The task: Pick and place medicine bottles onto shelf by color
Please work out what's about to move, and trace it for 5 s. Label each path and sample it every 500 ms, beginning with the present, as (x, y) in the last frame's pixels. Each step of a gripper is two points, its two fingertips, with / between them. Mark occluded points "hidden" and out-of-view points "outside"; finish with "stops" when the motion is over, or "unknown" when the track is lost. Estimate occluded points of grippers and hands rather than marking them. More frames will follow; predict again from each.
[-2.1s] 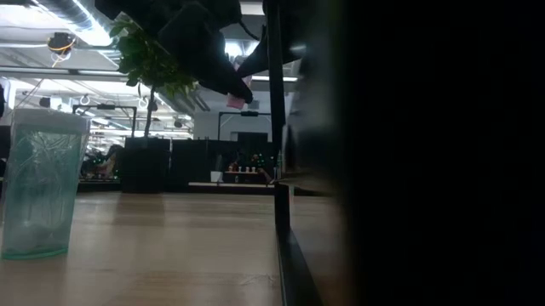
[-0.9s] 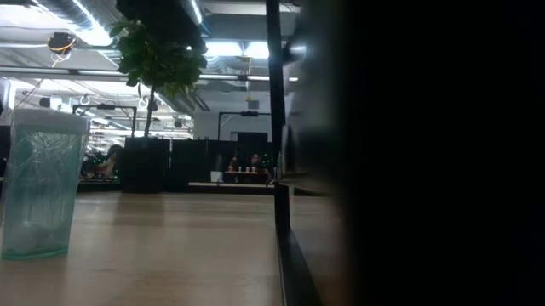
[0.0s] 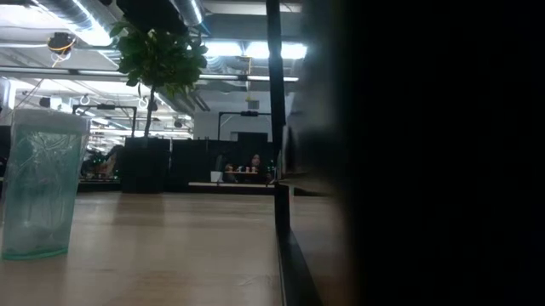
robot's left gripper: (185, 32)/(178, 20) (174, 16)/(163, 3) outside outside outside stops

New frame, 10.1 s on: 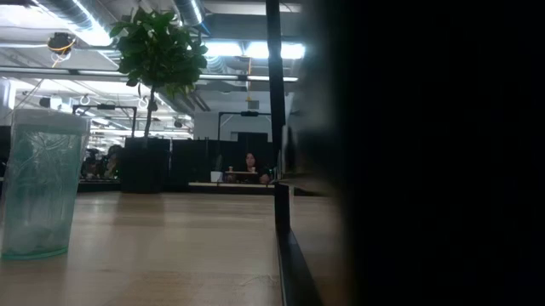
green medicine bottle: hidden hidden hidden hidden hidden hidden hidden hidden (1, 41) (162, 106) (175, 120)
robot's left gripper: outside outside outside outside outside outside outside outside outside (168, 109)/(169, 106) (189, 122)/(190, 120)

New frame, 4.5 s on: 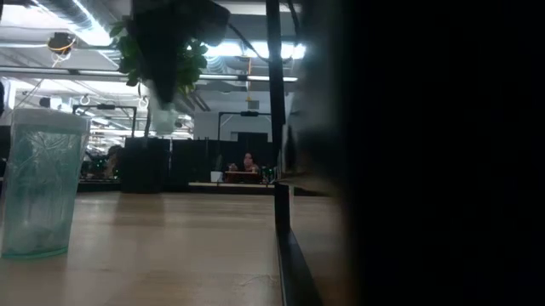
green medicine bottle: (162, 106) (175, 120) (197, 138) (213, 155) (213, 164) (211, 173) (209, 182) stops
robot's left gripper: (168, 109)/(169, 106) (189, 122)/(190, 120) (204, 138)/(205, 137) (221, 160)/(222, 160) (220, 161)/(220, 161) (217, 171)/(217, 172) (216, 182)/(215, 182) (216, 183)/(214, 185) (217, 169)/(216, 169) (219, 116)/(219, 109) (200, 44)/(197, 30)

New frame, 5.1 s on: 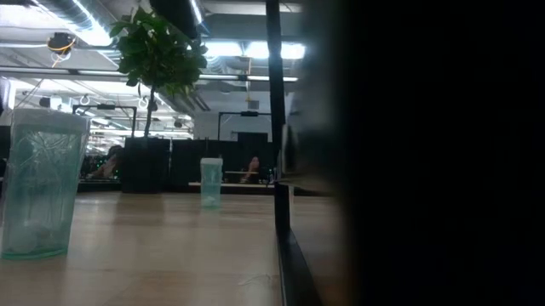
robot's left gripper: (195, 37)/(191, 23) (175, 18)/(165, 1) (152, 11)/outside (138, 1)/outside (136, 2)/outside (138, 1)/outside (137, 2)/outside (137, 2)/outside (137, 2)/outside (137, 2)/outside (141, 7)/outside
robot's right gripper: outside outside (256, 11)/(259, 28) (241, 66)/(239, 74) (219, 82)/(221, 92) (219, 124)/(211, 128) (218, 129)/(204, 131) (215, 136)/(201, 136) (213, 148)/(199, 147) (213, 162)/(199, 161) (214, 166)/(203, 164)

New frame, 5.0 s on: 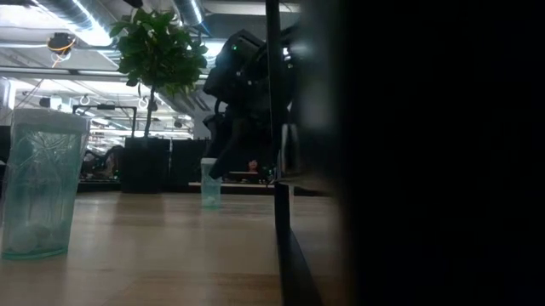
green medicine bottle: (211, 183) (210, 181) (230, 138) (259, 85) (291, 46) hidden hidden hidden hidden hidden hidden
robot's left gripper: (141, 7)/outside (140, 8)/outside (139, 9)/outside (138, 9)/outside outside outside outside outside outside outside outside
robot's right gripper: (214, 166)/(203, 164) (212, 165)/(205, 165) (214, 132)/(208, 134) (258, 66)/(256, 70) outside/(289, 11) outside outside outside outside/(418, 9) outside/(434, 10) outside/(431, 32)

